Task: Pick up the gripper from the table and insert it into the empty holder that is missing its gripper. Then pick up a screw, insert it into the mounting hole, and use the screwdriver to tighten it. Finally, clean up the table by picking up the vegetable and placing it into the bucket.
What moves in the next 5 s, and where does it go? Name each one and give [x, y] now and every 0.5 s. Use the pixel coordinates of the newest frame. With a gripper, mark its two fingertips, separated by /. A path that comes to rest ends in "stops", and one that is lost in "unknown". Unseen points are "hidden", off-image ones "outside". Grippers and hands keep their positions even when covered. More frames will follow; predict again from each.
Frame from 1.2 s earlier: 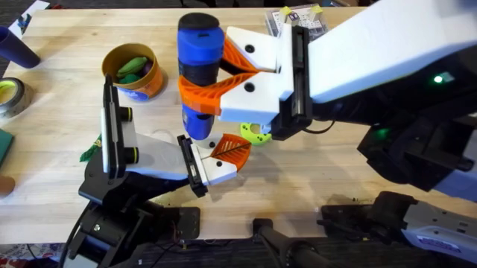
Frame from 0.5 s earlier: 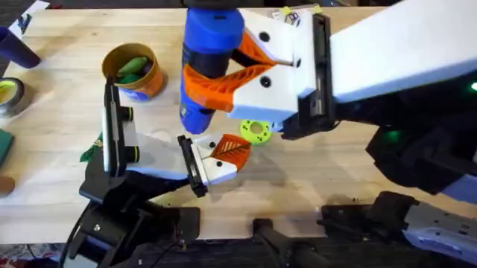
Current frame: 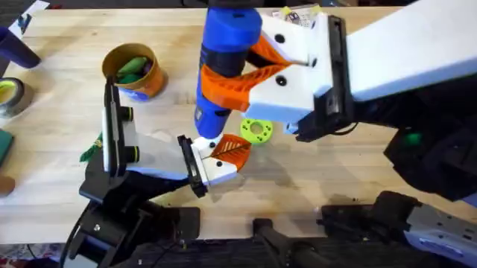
blue and black electric screwdriver: [224, 65] [216, 74] [215, 76] [217, 72] [219, 70] [220, 69] [221, 68] [220, 69] [220, 70] stops
right gripper: [202, 74]/[213, 45] [196, 81]/[206, 51] [195, 81]/[206, 54] [197, 76]/[209, 50] [199, 73]/[210, 48] stops

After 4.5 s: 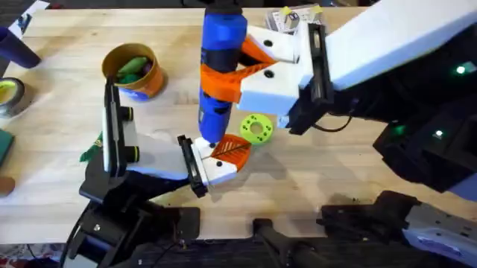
blue and black electric screwdriver: [220, 71] [220, 73] [221, 75] [226, 69] [239, 50] [252, 32] [274, 56] [299, 90] [312, 111] [305, 111] [299, 111]
right gripper: [201, 74]/[212, 48] [202, 75]/[212, 50] [202, 76]/[213, 51] [209, 67]/[220, 45] [224, 44]/[238, 27] [239, 21]/[255, 9] [258, 47]/[271, 36] [277, 86]/[287, 75] [286, 111]/[295, 98] [280, 117]/[290, 96] [274, 123]/[285, 95]

